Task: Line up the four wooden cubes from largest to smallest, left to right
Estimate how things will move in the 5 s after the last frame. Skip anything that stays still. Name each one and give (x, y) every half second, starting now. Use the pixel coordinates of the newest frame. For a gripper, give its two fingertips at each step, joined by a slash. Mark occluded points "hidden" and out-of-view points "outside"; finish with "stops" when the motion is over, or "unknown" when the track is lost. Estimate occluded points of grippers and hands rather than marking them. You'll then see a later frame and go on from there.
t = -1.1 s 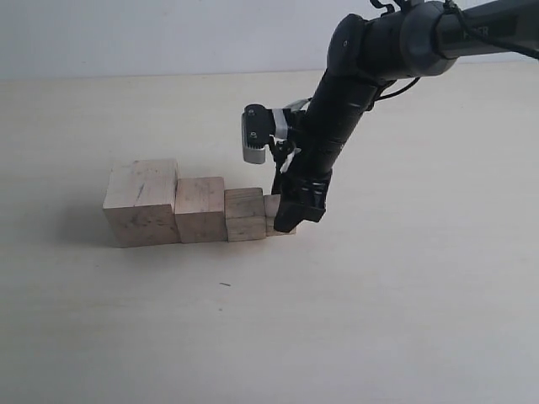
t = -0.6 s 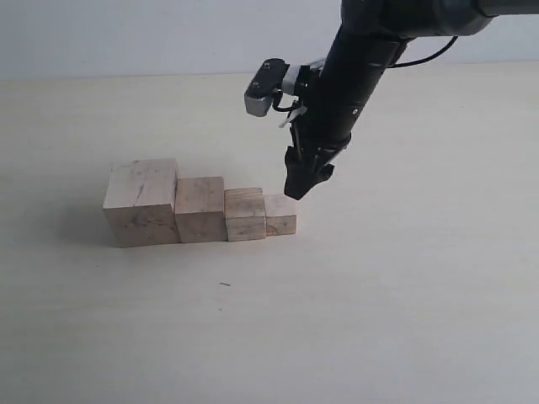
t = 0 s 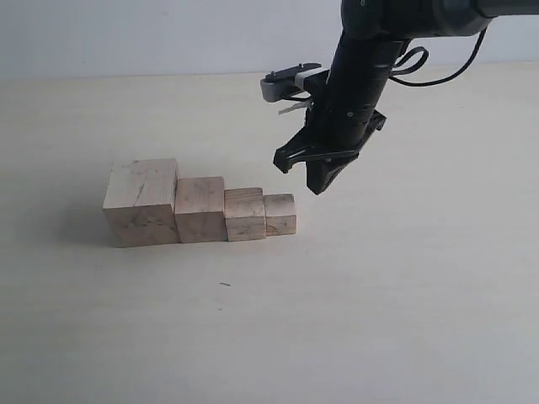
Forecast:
robot's right gripper: (315, 189)/(315, 189) (312, 213)/(312, 212) (301, 218)/(301, 218) (303, 219)/(303, 218) (336, 136)/(337, 136) outside outside outside outside outside outside

